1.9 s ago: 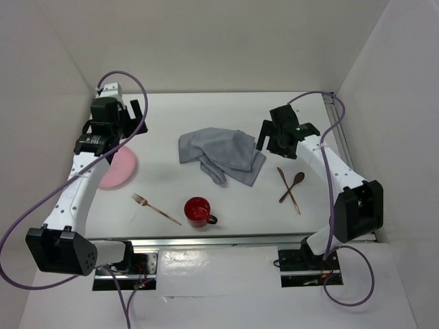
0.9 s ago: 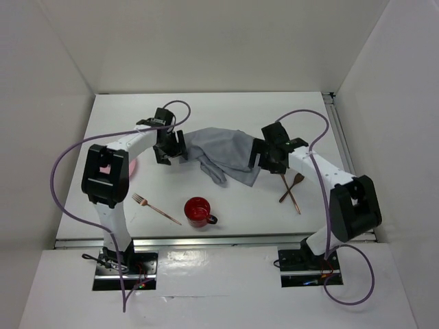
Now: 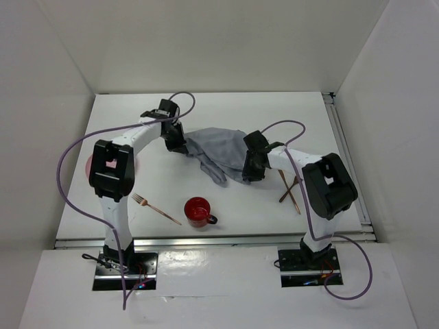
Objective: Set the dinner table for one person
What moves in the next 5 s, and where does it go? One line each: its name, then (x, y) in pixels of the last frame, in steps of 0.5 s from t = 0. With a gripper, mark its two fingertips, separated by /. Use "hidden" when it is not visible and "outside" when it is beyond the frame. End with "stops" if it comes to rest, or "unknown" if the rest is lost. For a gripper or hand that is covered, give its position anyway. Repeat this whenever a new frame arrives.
grey cloth: (220, 154) (213, 141) (205, 134) (199, 135) (208, 147) (216, 154) (217, 155) (218, 150) (219, 141) (214, 130) (214, 135)
robot's left gripper: (187, 152)/(187, 152) (186, 112)/(186, 112) (174, 87)/(174, 87) (164, 78)/(164, 78) (216, 112)/(222, 112) (179, 129)/(179, 129) (154, 185)/(170, 176) (164, 185)/(170, 182) (160, 135)/(160, 135) (137, 89)/(137, 89) (134, 79)/(134, 79)
robot's right gripper: (244, 179)/(249, 180) (251, 155)/(251, 155) (259, 125)/(259, 125) (263, 106)/(263, 106) (276, 102)/(280, 104) (277, 138)/(281, 140) (255, 168)/(272, 172) (260, 176)/(270, 179) (265, 137)/(265, 137) (280, 100)/(280, 100) (288, 83)/(288, 83)

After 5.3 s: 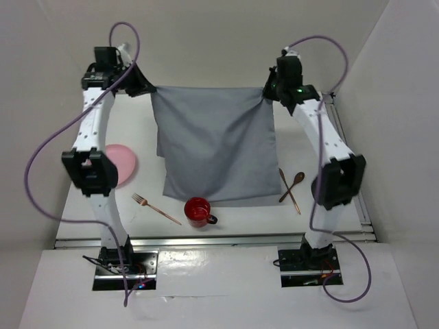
grey cloth: (217, 144) (215, 147) (215, 147) (215, 147) (215, 144) (214, 137) (214, 127) (215, 123) (215, 127) (214, 133) (214, 133)
robot's left gripper: (155, 89)/(155, 89) (155, 123)/(160, 120) (148, 183)/(163, 174) (152, 188)/(164, 180) (161, 179)/(161, 179) (158, 142)/(158, 142) (158, 91)/(158, 91) (172, 85)/(172, 85) (167, 117)/(167, 117) (161, 132)/(161, 132) (159, 146)/(159, 146)
robot's right gripper: (266, 91)/(266, 91) (260, 119)/(275, 124) (261, 167)/(275, 175) (261, 181)/(275, 190) (263, 184)/(269, 187) (271, 157)/(271, 157) (277, 103)/(277, 103) (274, 75)/(274, 75) (260, 137)/(260, 137) (253, 143)/(253, 143) (255, 148)/(255, 148)

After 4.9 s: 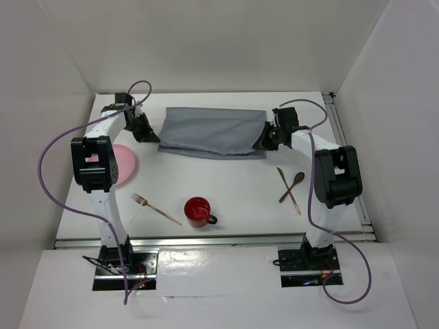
grey cloth: (214, 133) (214, 133) (214, 133) (214, 133) (215, 132) (215, 131) (214, 121) (211, 112) (210, 132) (209, 99) (207, 123)
robot's left gripper: (158, 141)/(158, 141) (154, 154)/(163, 148) (154, 152)/(161, 148) (159, 150)/(166, 146) (163, 148)/(163, 148) (163, 147)/(163, 147) (159, 117)/(159, 117) (129, 81)/(129, 81) (146, 117)/(146, 117) (135, 83)/(135, 83) (133, 93)/(133, 93)
robot's right gripper: (254, 147)/(254, 147) (255, 148)/(255, 148) (258, 147)/(258, 147) (254, 147)/(268, 155) (255, 153)/(269, 161) (261, 155)/(262, 155) (267, 120)/(267, 120) (287, 84)/(287, 84) (275, 109)/(275, 109) (284, 80)/(284, 80) (280, 90)/(280, 90)

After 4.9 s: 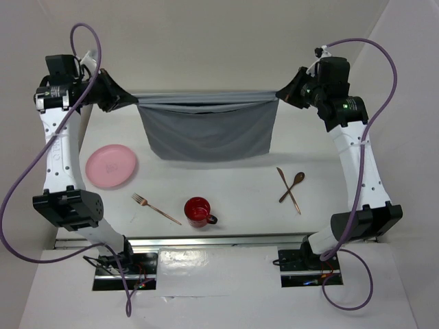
grey cloth: (208, 125) (206, 113) (207, 98) (204, 120) (207, 101) (213, 127) (218, 147) (218, 147) (218, 147) (213, 150) (209, 151)
robot's left gripper: (135, 100)/(135, 100) (139, 82)/(139, 82) (142, 85)/(142, 85) (138, 99)/(138, 99) (141, 78)/(141, 78) (139, 138)/(151, 125) (157, 139)/(160, 137) (170, 146)/(171, 146) (167, 160)/(167, 160) (160, 166)/(162, 165) (136, 145)/(147, 138)
robot's right gripper: (280, 93)/(280, 93) (271, 78)/(271, 78) (273, 80)/(273, 80) (271, 97)/(271, 97) (271, 67)/(271, 67) (270, 132)/(283, 140) (277, 146)/(283, 149) (264, 148)/(264, 148) (261, 170)/(261, 170) (258, 171)/(258, 171) (229, 147)/(247, 148)

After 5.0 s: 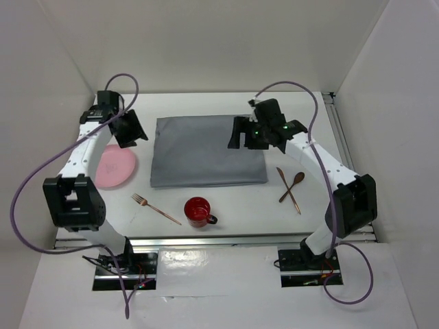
red mug: (199, 212) (199, 212) (200, 208) (205, 146) (246, 123) stops
pink plate: (110, 166) (110, 166) (110, 166) (110, 166) (110, 166) (110, 166) (110, 166) (110, 166) (115, 164) (131, 148) (193, 120)
robot's left gripper: (136, 145)/(147, 138) (125, 161)/(139, 152) (125, 161)/(139, 152) (124, 162)/(138, 153) (121, 165)/(135, 156) (116, 173)/(130, 162) (109, 185)/(121, 172) (103, 197)/(110, 181) (107, 185)/(108, 184) (111, 165)/(111, 165) (176, 134)/(177, 134)
robot's right gripper: (228, 147)/(247, 148) (197, 207)/(215, 197) (209, 208)/(209, 208) (221, 135)/(222, 135) (258, 123)/(259, 124) (254, 123)/(255, 124) (239, 116)/(258, 121) (245, 94)/(265, 100) (246, 123)/(266, 128) (254, 120)/(276, 125) (279, 146)/(300, 156)

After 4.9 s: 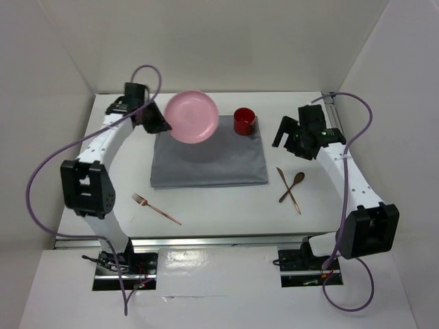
pink plate: (191, 117) (205, 144) (206, 148) stops
brown wooden spoon: (292, 186) (292, 186) (292, 186) (292, 186) (288, 180) (252, 154) (249, 154) stops
copper fork: (156, 208) (156, 208) (156, 208) (156, 208) (156, 208) (156, 208) (156, 208) (156, 204) (165, 174) (175, 150) (175, 153)
robot's left gripper: (168, 129)/(169, 128) (185, 153)/(185, 152) (176, 159)/(193, 152) (154, 173)/(173, 163) (145, 200)/(163, 187) (145, 214)/(161, 198) (153, 216)/(168, 202) (158, 209)/(158, 209) (166, 164)/(166, 164) (175, 150)/(175, 150) (171, 155)/(179, 155)
robot's right gripper: (274, 145)/(296, 153) (288, 171)/(304, 180) (285, 186)/(295, 194) (281, 192)/(290, 199) (283, 190)/(283, 190) (250, 162)/(251, 162) (239, 161)/(251, 162) (242, 152)/(259, 153) (261, 161)/(279, 166) (278, 171)/(295, 177) (278, 176)/(298, 179)

